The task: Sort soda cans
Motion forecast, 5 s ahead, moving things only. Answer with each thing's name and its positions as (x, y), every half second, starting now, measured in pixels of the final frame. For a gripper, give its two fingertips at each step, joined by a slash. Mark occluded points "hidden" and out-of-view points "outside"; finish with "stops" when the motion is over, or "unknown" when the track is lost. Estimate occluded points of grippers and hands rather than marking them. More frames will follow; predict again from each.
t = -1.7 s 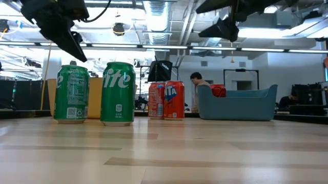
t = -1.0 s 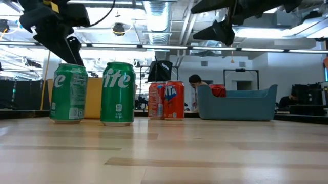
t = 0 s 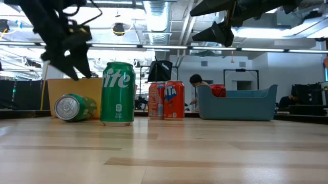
green Sprite can: (75, 107) (78, 108) (78, 108) (55, 107) (67, 93) (69, 98) (71, 103) (73, 108) (89, 108) (99, 108) (105, 108)
robot's left gripper: (79, 79)/(90, 77) (74, 102)/(93, 101) (72, 114)/(85, 118) (66, 102)/(65, 110) (83, 89)/(75, 96) (84, 95)/(74, 104) (84, 83)/(79, 88) (54, 98)/(48, 107) (68, 98)/(61, 109) (77, 110)/(68, 121) (83, 107)/(75, 116)
robot's right gripper: (191, 14)/(194, 39) (192, 13)/(194, 39) (195, 10)/(195, 37) (195, 11)/(195, 38) (194, 11)/(195, 38) (195, 12)/(195, 39) (196, 15)/(196, 41) (197, 17)/(198, 43) stops

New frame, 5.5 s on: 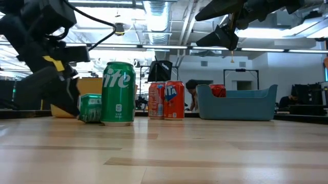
green Sprite can: (105, 108) (108, 108) (109, 109) (110, 109) (98, 99) (70, 85) (47, 85) (46, 90) (45, 92) (45, 92) (56, 82)
robot's left gripper: (84, 107)/(79, 114) (90, 106)/(93, 108) (93, 109)/(100, 109) (100, 108)/(103, 109) (89, 105)/(91, 108) (66, 68)/(51, 66) (48, 74)/(21, 69) (53, 74)/(25, 70) (55, 72)/(29, 68) (65, 56)/(57, 48) (54, 83)/(41, 79)

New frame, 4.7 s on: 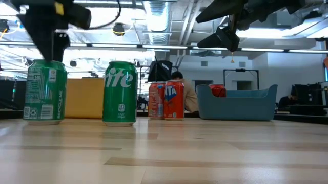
green Sprite can: (45, 92) (63, 75) (81, 59) (98, 54) (116, 66) hidden hidden hidden hidden hidden hidden
robot's left gripper: (59, 69)/(50, 60) (54, 84)/(44, 82) (66, 72)/(59, 68) (99, 40)/(102, 36) (113, 64)/(119, 63) (116, 82)/(121, 82) (117, 87)/(123, 87) (114, 87)/(120, 87) (110, 69)/(117, 67) (122, 33)/(125, 23) (138, 41)/(136, 27)
robot's right gripper: (197, 21)/(199, 46) (195, 23)/(198, 47) (195, 24)/(198, 48) (195, 26)/(198, 49) (195, 27)/(198, 49) (197, 31)/(200, 52) (197, 30)/(200, 52) (197, 31)/(200, 52) (197, 31)/(200, 53) (197, 31)/(200, 53) (199, 28)/(201, 51)

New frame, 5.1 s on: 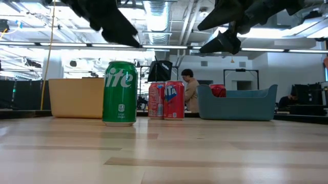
green Sprite can: (120, 94) (120, 94) (119, 94) (130, 94) (136, 94) (131, 82) (122, 54) (115, 59) (110, 72) (111, 86) hidden
robot's left gripper: (140, 45)/(138, 34) (134, 64)/(130, 55) (127, 76)/(121, 70) (136, 80)/(131, 75) (140, 86)/(138, 82) (138, 61)/(137, 53) (121, 42)/(125, 35) (113, 45)/(119, 41) (109, 55)/(116, 53) (111, 72)/(119, 71) (114, 81)/(123, 80)

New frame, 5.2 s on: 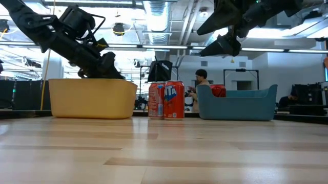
robot's left gripper: (113, 81)/(123, 80) (111, 82)/(120, 82) (107, 79)/(117, 78) (108, 74)/(118, 71) (112, 44)/(116, 33) (114, 57)/(114, 44) (110, 91)/(112, 85) (119, 91)/(122, 83) (117, 94)/(122, 87) (118, 94)/(123, 87) (114, 100)/(120, 95)
robot's right gripper: (198, 33)/(201, 54) (198, 33)/(201, 55) (198, 33)/(201, 55) (198, 34)/(201, 55) (177, 52)/(187, 66) (174, 55)/(183, 65) (172, 52)/(179, 62) (174, 55)/(182, 65) (168, 68)/(178, 75) (168, 72)/(175, 77) (168, 81)/(176, 85)

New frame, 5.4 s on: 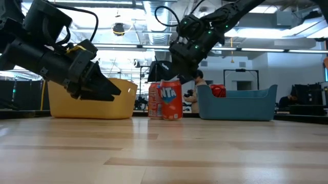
orange Fanta can: (172, 100) (189, 107) (202, 110) (202, 110) (199, 110) (194, 110) (187, 101) (180, 86) (183, 76) (188, 67) (193, 59)
robot's left gripper: (114, 100)/(121, 94) (114, 100)/(121, 94) (114, 99)/(120, 94) (113, 100)/(119, 95) (116, 99)/(121, 93) (115, 100)/(120, 95) (116, 99)/(122, 92) (144, 68)/(151, 59) (148, 71)/(155, 61) (158, 84)/(167, 76) (160, 83)/(169, 75)
robot's right gripper: (168, 88)/(176, 93) (174, 79)/(181, 85) (192, 99)/(197, 102) (214, 93)/(212, 94) (204, 89)/(208, 87) (209, 120)/(213, 120) (206, 121)/(207, 121) (200, 96)/(199, 99) (191, 71)/(189, 78) (195, 63)/(193, 69) (199, 46)/(196, 55)

